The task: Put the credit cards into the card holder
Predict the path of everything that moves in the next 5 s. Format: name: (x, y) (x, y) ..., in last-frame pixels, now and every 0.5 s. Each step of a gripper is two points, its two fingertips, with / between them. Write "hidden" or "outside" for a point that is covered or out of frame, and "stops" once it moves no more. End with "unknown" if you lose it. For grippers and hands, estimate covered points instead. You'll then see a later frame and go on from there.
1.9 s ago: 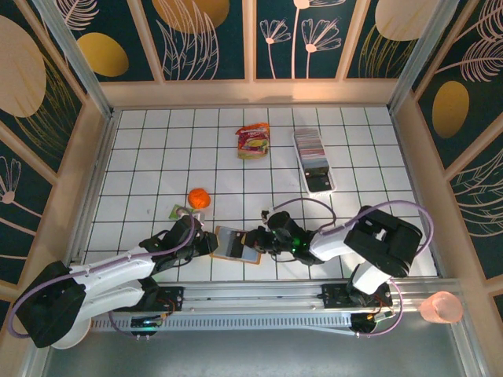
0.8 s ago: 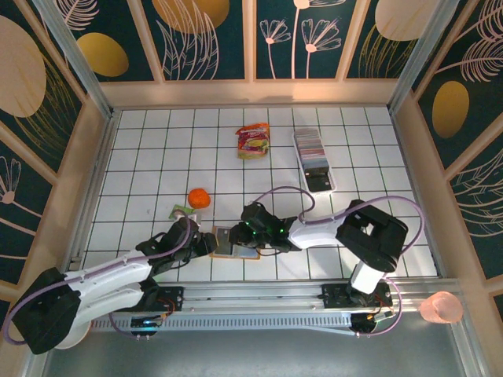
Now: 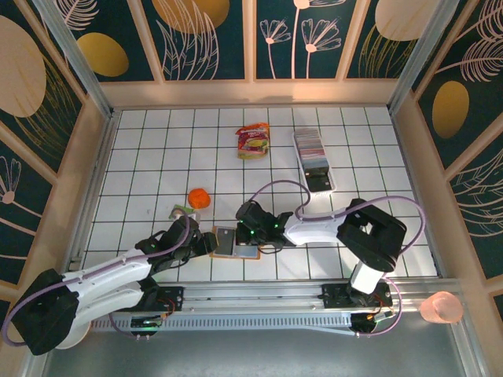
black credit card: (225, 241) (226, 243) (231, 239) (237, 235) (247, 236) (254, 238) (254, 237) (253, 237) (253, 237) (255, 235) (259, 232)
orange card holder: (237, 243) (237, 243) (242, 241) (247, 239) (255, 239) (262, 240) (262, 240) (262, 240) (262, 240) (264, 239) (267, 237)
robot's left gripper: (205, 243)/(215, 241) (212, 247)/(220, 245) (215, 244)/(221, 243) (221, 236)/(228, 234) (240, 235)/(246, 234) (258, 234)/(263, 234) (240, 232)/(249, 232) (232, 240)/(242, 240) (231, 242)/(242, 242) (235, 246)/(245, 246) (245, 237)/(254, 236)
robot's right gripper: (239, 237)/(239, 237) (237, 237)/(237, 237) (237, 234)/(238, 234) (261, 230)/(270, 231) (273, 238)/(280, 238) (273, 239)/(289, 241) (287, 241)/(290, 241) (290, 240)/(294, 241) (295, 243)/(295, 243) stops

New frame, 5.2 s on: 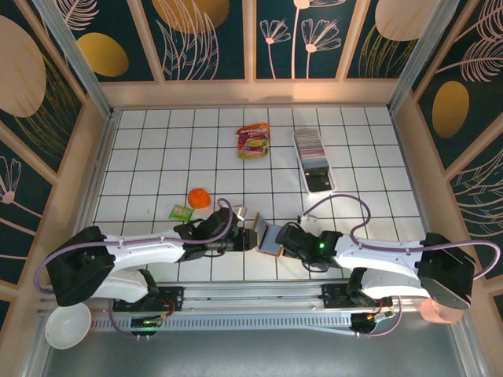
black credit card: (260, 231) (249, 227) (245, 227) (245, 229) hidden hidden (248, 228) (246, 227) (246, 227) (246, 227) hidden
orange card holder: (268, 236) (259, 232) (250, 230) (242, 229) (245, 229) (246, 228) (246, 227) (245, 226) (245, 226) (247, 225) (251, 225)
robot's left gripper: (250, 239)/(257, 239) (252, 235)/(252, 235) (221, 234)/(221, 234) (229, 233)/(233, 233) (248, 237)/(251, 237) (248, 237)/(253, 237) (247, 222)/(247, 222) (229, 218)/(229, 218) (224, 232)/(224, 232) (240, 233)/(240, 233) (246, 232)/(246, 232)
robot's right gripper: (294, 244)/(294, 244) (289, 240)/(289, 240) (263, 227)/(263, 227) (256, 224)/(256, 224) (267, 225)/(267, 225) (267, 225)/(267, 225) (268, 223)/(268, 223) (266, 222)/(266, 222) (265, 221)/(265, 221) (262, 222)/(263, 222) (260, 220)/(260, 220)

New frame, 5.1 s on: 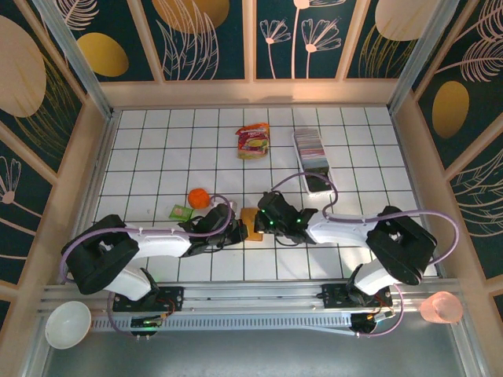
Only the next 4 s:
robot's left gripper: (246, 232)/(246, 232) (246, 232)/(246, 232) (246, 232)/(246, 232) (246, 233)/(246, 233) (237, 235)/(237, 235) (226, 229)/(226, 229) (219, 225)/(221, 224) (155, 171)/(181, 159) (112, 186)/(138, 171)
robot's right gripper: (258, 221)/(258, 221) (255, 219)/(255, 219) (254, 218)/(255, 218) (251, 217)/(251, 217) (247, 220)/(247, 220) (245, 221)/(245, 221) (237, 223)/(248, 224) (267, 168)/(290, 171) (342, 175)/(371, 179)

